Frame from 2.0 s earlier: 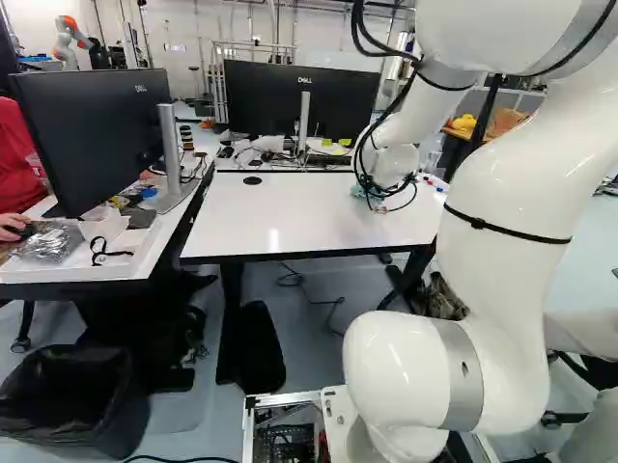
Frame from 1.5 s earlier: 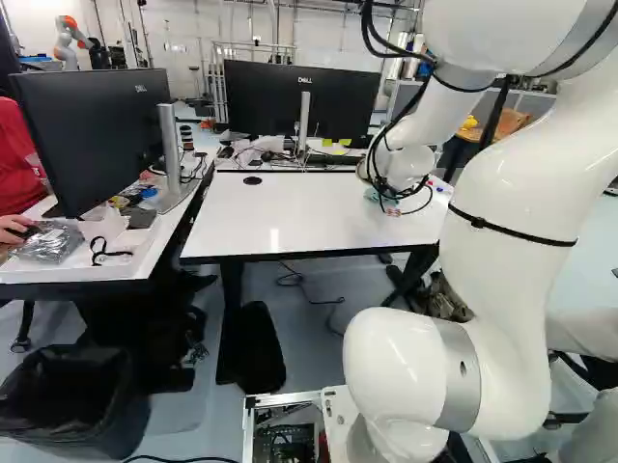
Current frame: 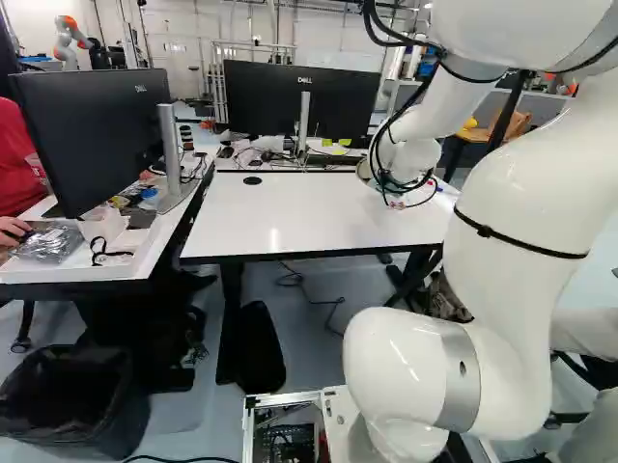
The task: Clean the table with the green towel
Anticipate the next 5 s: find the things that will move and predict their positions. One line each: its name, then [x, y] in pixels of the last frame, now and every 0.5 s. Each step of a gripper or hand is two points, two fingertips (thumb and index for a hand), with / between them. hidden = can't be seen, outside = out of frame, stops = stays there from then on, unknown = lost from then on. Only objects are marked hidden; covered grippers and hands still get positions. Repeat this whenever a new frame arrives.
green towel: [388, 182] [374, 177] [361, 177] [347, 177] [332, 177] [318, 178] [303, 180] [288, 182] [276, 185] [269, 187] [272, 198]
human hand: [18, 244]/[25, 233] [15, 240]/[22, 230] [29, 237]/[32, 226] [30, 237]/[33, 226] [30, 236]/[33, 226] [25, 240]/[29, 229] [24, 237]/[29, 226] [21, 238]/[25, 226] stops
robot's right gripper: [385, 184]/[390, 186] [372, 180]/[377, 181] [358, 180]/[364, 181] [345, 180]/[351, 181] [331, 180]/[337, 180] [318, 180]/[323, 180] [304, 181]/[310, 181] [290, 183]/[296, 183] [276, 187]/[282, 187] [271, 189]/[277, 188] [265, 189]/[284, 188]

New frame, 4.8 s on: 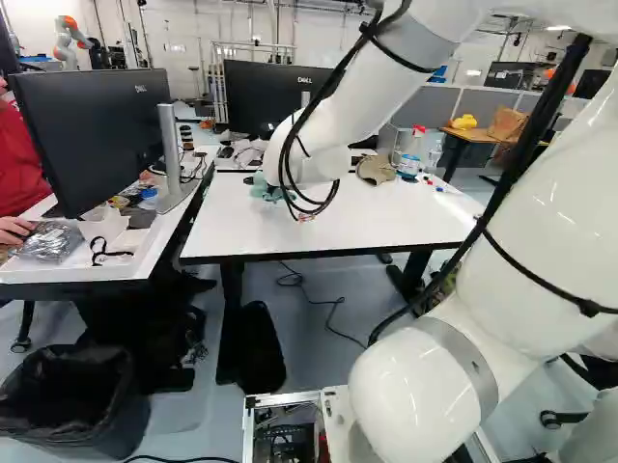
green towel: [269, 187] [275, 213] stops
robot's right gripper: [271, 189]/[278, 188] [257, 189]/[294, 186] [256, 189]/[296, 186] [266, 189]/[306, 187] [282, 188]/[321, 188] [297, 187]/[336, 189] [312, 187]/[351, 190] [323, 186]/[362, 190] [323, 187]/[362, 191] [322, 191]/[362, 194] [321, 198]/[361, 200]

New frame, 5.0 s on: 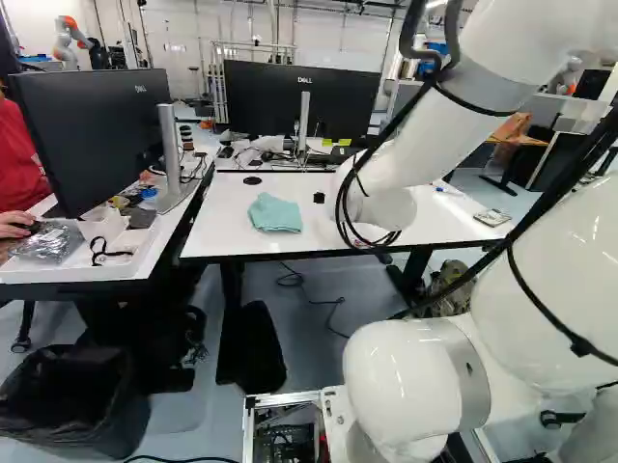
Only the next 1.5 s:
human hand: [30, 233]/[33, 223] [22, 241]/[26, 230] [25, 240]/[29, 228] [18, 243]/[23, 231]
robot's right gripper: [321, 198]/[361, 200] [319, 205]/[360, 206] [317, 210]/[359, 210] [317, 212]/[359, 211]

